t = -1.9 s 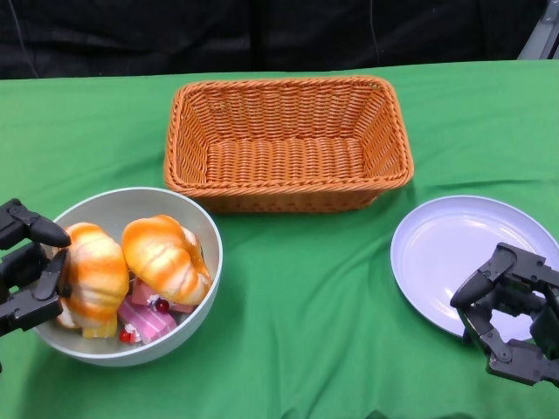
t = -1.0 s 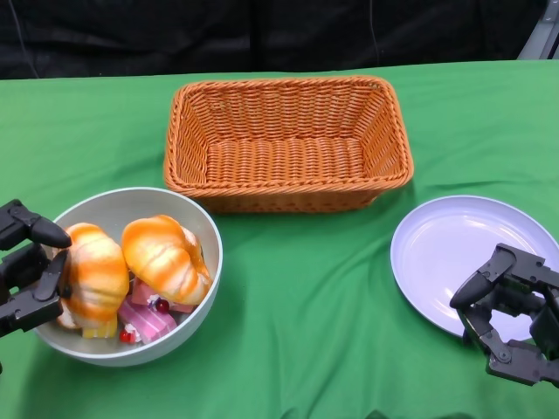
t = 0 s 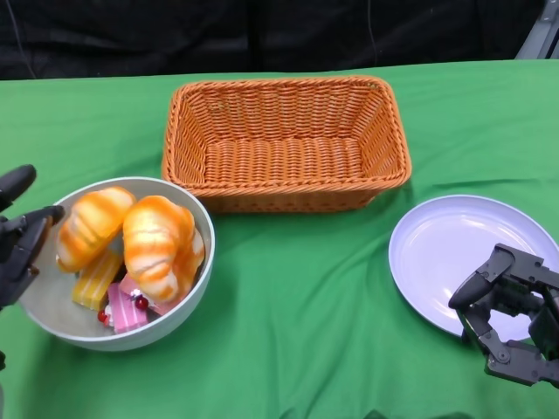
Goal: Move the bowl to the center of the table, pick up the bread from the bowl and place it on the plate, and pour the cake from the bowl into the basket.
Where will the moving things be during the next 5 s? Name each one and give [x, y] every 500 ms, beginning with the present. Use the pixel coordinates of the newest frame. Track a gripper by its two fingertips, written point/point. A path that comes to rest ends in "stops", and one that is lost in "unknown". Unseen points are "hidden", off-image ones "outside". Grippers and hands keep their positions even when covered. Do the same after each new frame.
grey bowl: [116, 264] [114, 264] [116, 264] [116, 264] [124, 267] [146, 273] [167, 278] [226, 289] [250, 288] [267, 285] [285, 281]
orange striped croissant: [162, 249] [161, 250] [162, 250] [163, 250] [172, 251] [195, 258] [214, 258] [268, 256] [289, 252] [302, 246] [316, 241]
orange striped croissant: [93, 229] [92, 230] [94, 230] [95, 230] [102, 233] [123, 246] [142, 253] [198, 280] [221, 282] [237, 281] [253, 278]
yellow striped cake slice: [97, 280] [96, 281] [98, 281] [99, 280] [106, 284] [123, 292] [141, 302] [197, 327] [219, 330] [234, 330] [251, 325]
magenta striped cake slice: [125, 308] [124, 309] [126, 308] [126, 308] [135, 311] [158, 318] [182, 324] [248, 334] [273, 333] [289, 330] [303, 325]
salmon pink cake slice: [149, 291] [149, 291] [151, 291] [151, 291] [161, 293] [184, 298] [206, 299] [264, 299] [286, 296] [299, 292] [311, 287]
left gripper: [50, 218]/[34, 169] [14, 234]/[19, 196] outside [15, 217]/[13, 187] [29, 219]/[34, 190] [49, 228]/[62, 201] [62, 244]/[79, 214] [107, 271]/[132, 244] [129, 271]/[155, 250] [142, 264]/[167, 251] [161, 259]/[186, 248]
right gripper: [459, 310]/[450, 305] [457, 309]/[447, 304] [454, 307]/[443, 302] [451, 305]/[440, 300] [449, 304]/[439, 299] [447, 304]/[438, 299] stops

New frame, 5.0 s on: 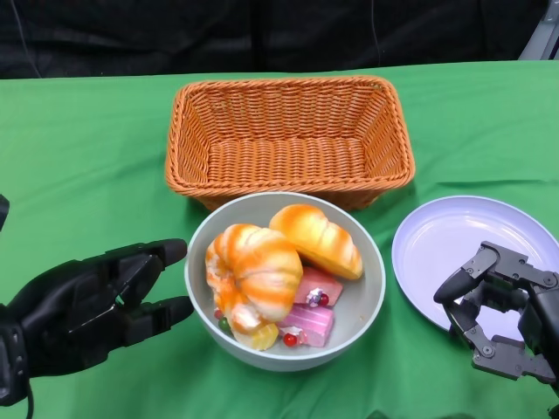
grey bowl: [285, 281] [297, 278] [305, 276] [301, 278] stops
orange striped croissant: [316, 241] [326, 236] [332, 233] [328, 234] [328, 234] [328, 234] [328, 234] [328, 234] [328, 234] [326, 233] [322, 232]
orange striped croissant: [253, 278] [265, 278] [273, 280] [269, 282] [269, 282] [269, 282] [269, 282] [269, 282] [269, 282] [267, 281] [265, 280]
yellow striped cake slice: [251, 325] [265, 323] [275, 324] stops
magenta striped cake slice: [303, 325] [316, 319] [326, 316] stops
salmon pink cake slice: [311, 287] [323, 281] [332, 278] stops
left gripper: [161, 259]/[186, 248] [176, 260]/[202, 251] [183, 260]/[210, 252] [148, 252]/[168, 230] [114, 219]/[105, 175] [78, 223]/[95, 211] [74, 230]/[95, 223] [82, 231]/[102, 224] [90, 232]/[110, 226] [93, 234]/[113, 229] [94, 236]/[114, 232]
right gripper: [445, 304]/[434, 299] [444, 303]/[434, 298] [443, 303]/[433, 298] [443, 303]/[433, 298] [446, 304]/[437, 299] [441, 298]/[424, 275] [380, 298]/[360, 210] [357, 286]/[340, 204] [334, 274]/[321, 198] [322, 269]/[309, 198] [317, 270]/[304, 201]

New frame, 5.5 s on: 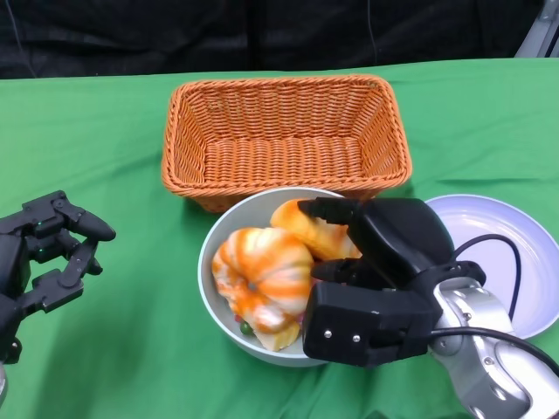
orange striped croissant: [319, 231] [317, 238] [317, 238] [318, 238] [320, 237] [346, 245] [367, 241] [372, 244] [376, 246] [393, 237] [335, 291]
yellow striped cake slice: [270, 325] [263, 314] [265, 314] [263, 316] stops
magenta striped cake slice: [321, 316] [309, 312] [314, 312] [311, 316] stops
left gripper: [94, 239]/[114, 235] [98, 241]/[118, 237] [99, 242]/[119, 237] [100, 244]/[120, 239] [100, 245]/[121, 241] stops
right gripper: [312, 271]/[298, 205] [314, 271]/[291, 218] [315, 268]/[290, 221] [317, 257]/[294, 221] [319, 246]/[298, 221] [337, 230]/[316, 215] [361, 218]/[344, 204] [367, 218]/[352, 206] [373, 217]/[359, 207] [399, 205]/[385, 194] [444, 211]/[427, 198]

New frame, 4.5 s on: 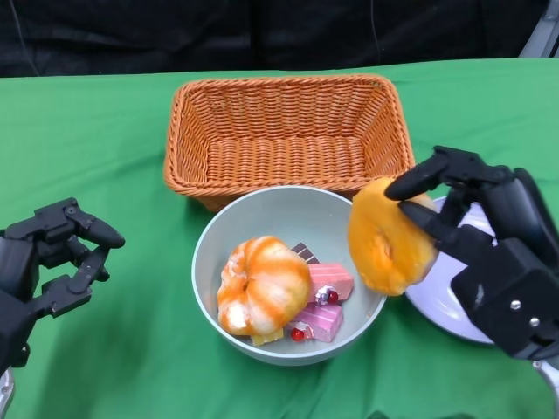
grey bowl: [291, 275] [291, 275] [291, 275] [291, 275] [291, 275] [291, 275] [291, 275] [290, 272] [290, 269] [286, 268] [278, 269]
orange striped croissant: [393, 237] [335, 291] [336, 290] [336, 290] [336, 290] [336, 290] [336, 290] [335, 287] [332, 288] [327, 287] [321, 274]
orange striped croissant: [263, 285] [259, 285] [259, 285] [259, 285] [259, 285] [259, 285] [259, 285] [258, 282] [258, 278] [254, 276] [247, 278]
yellow striped cake slice: [263, 319] [263, 319] [263, 319] [263, 319] [263, 319] [263, 319] [263, 319] [262, 314] [260, 309] [256, 308] [251, 312]
magenta striped cake slice: [312, 320] [312, 320] [312, 320] [312, 320] [312, 320] [312, 320] [312, 320] [310, 317] [307, 314] [304, 310] [300, 308]
right gripper: [399, 205]/[385, 194] [444, 211]/[427, 198] [439, 226]/[422, 207] [415, 267]/[387, 204] [393, 281]/[357, 203] [373, 281]/[330, 205] [359, 281]/[310, 212] [355, 282]/[301, 223] [351, 282]/[297, 237] [344, 281]/[291, 246] [339, 276]/[287, 238]

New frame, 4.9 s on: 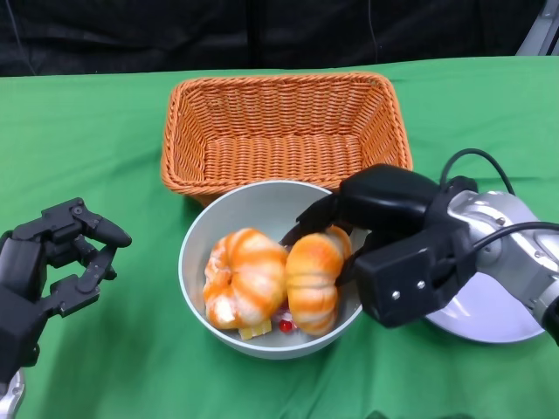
orange striped croissant: [318, 280] [334, 251] [351, 221] [374, 205] [408, 208] [442, 212] [463, 219] [464, 231] [465, 243] [464, 246] [459, 244]
left gripper: [114, 247]/[131, 242] [115, 247]/[132, 242] [117, 248]/[133, 242] [117, 247]/[133, 241] [115, 246]/[130, 240] [113, 245]/[128, 239] [112, 244]/[127, 237] [114, 242]/[127, 235] [116, 240]/[127, 233] stops
right gripper: [336, 281]/[281, 244] [352, 257]/[308, 216] [368, 233]/[335, 188] [389, 220]/[370, 173] [420, 224]/[417, 177] [450, 227]/[464, 181] [469, 233]/[493, 188] [471, 241]/[495, 199] [473, 250]/[497, 209] [472, 251]/[493, 211] [466, 251]/[484, 208]

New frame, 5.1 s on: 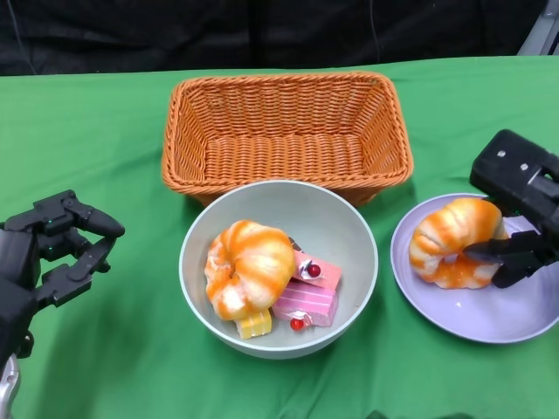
orange striped croissant: [458, 244] [450, 246] [442, 248] stops
right gripper: [464, 251]/[482, 208] [450, 244]/[461, 186] [435, 236]/[440, 165] [402, 243]/[390, 168] [357, 260]/[322, 188] [317, 276]/[263, 208] [301, 287]/[242, 229] [285, 299]/[222, 250] [279, 307]/[217, 268] [268, 310]/[220, 280] [272, 309]/[226, 278]

